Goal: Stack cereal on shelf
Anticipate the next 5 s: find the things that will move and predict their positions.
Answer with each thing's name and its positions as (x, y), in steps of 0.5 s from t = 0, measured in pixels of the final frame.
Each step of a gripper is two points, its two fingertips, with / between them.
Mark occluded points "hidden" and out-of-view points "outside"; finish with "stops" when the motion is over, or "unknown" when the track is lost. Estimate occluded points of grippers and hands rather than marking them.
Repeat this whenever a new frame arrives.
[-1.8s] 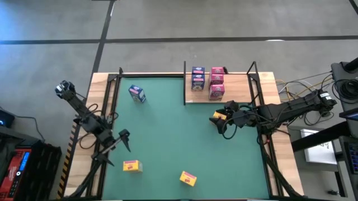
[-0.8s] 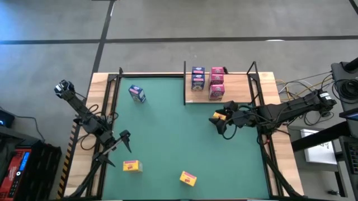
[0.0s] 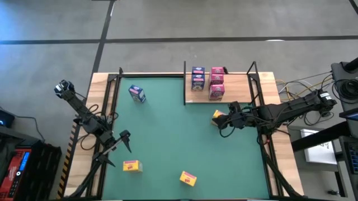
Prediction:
yellow cereal box: (219, 118) (219, 118) (223, 121) (233, 127) (239, 130) (241, 130) (243, 130) (243, 129) (243, 128) (241, 126) (238, 123)
robot's right gripper: (212, 119)/(220, 117) (214, 119)/(222, 120) (221, 122)/(231, 126) (220, 117)/(231, 120) (232, 127)/(244, 130) (233, 129)/(246, 132) (233, 128)/(245, 139) (237, 123)/(243, 138) (238, 121)/(243, 135) (232, 121)/(238, 134) (229, 121)/(238, 132)

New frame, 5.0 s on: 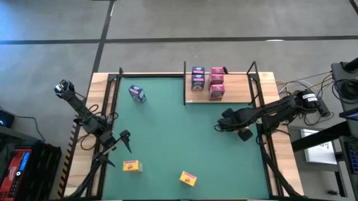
yellow cereal box: (238, 123) (232, 124) (226, 130) (221, 135) (219, 137) (219, 137) (218, 136) (216, 134) (209, 121) (201, 113) (196, 113)
robot's right gripper: (229, 121)/(238, 132) (225, 120)/(235, 128) (216, 125)/(223, 128) (213, 138)/(220, 140) (213, 133)/(221, 136) (214, 122)/(225, 125) (213, 125)/(221, 127) (213, 125)/(218, 126) (204, 113)/(209, 113) (195, 108)/(200, 106) (191, 109)/(195, 107)

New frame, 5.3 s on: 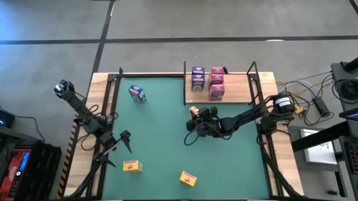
yellow cereal box: (196, 114) (196, 116) (199, 120) (200, 122) stops
robot's right gripper: (191, 111)/(195, 108) (189, 113)/(197, 108) (187, 120)/(198, 112) (193, 124)/(204, 117) (194, 125)/(206, 123) (193, 127)/(205, 130) (194, 128)/(204, 137) (202, 123)/(208, 138) (204, 115)/(208, 129) (200, 114)/(203, 128) (200, 115)/(202, 129)

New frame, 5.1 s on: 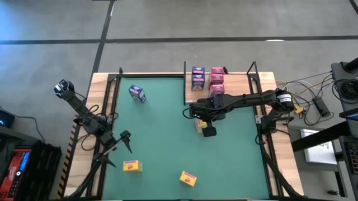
yellow cereal box: (200, 124) (201, 125) (201, 125) (202, 125) (206, 124) (221, 118) (233, 106) (234, 93) (234, 84) (234, 80) (234, 77)
robot's right gripper: (200, 115)/(203, 129) (202, 114)/(205, 129) (202, 116)/(205, 130) (201, 118)/(205, 130) (205, 120)/(210, 129) (219, 114)/(225, 124) (234, 100)/(241, 110) (233, 86)/(241, 94) (228, 83)/(238, 87) (228, 78)/(238, 81) (228, 75)/(238, 76)

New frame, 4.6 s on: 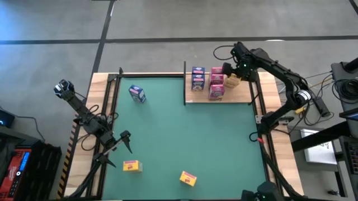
yellow cereal box: (234, 79) (234, 77) (234, 75) (234, 74) (233, 72) (233, 73) (234, 73) stops
robot's right gripper: (228, 77)/(237, 80) (228, 75)/(238, 76) (229, 75)/(239, 75) (229, 75)/(240, 75) (228, 73)/(240, 73) (228, 72)/(241, 72) (228, 73)/(240, 73) (229, 73)/(239, 73) (230, 75)/(240, 75) (229, 74)/(241, 75) (230, 79)/(244, 79)

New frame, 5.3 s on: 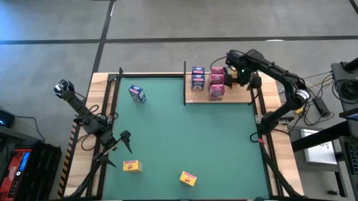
robot's right gripper: (231, 89)/(245, 90) (222, 111)/(236, 116) (207, 135)/(220, 143) (185, 151)/(199, 157) (182, 163)/(197, 169) (181, 171)/(195, 178) (178, 173)/(193, 180) (180, 175)/(194, 185) (179, 174)/(193, 184) (179, 174)/(192, 183) (182, 172)/(193, 178)

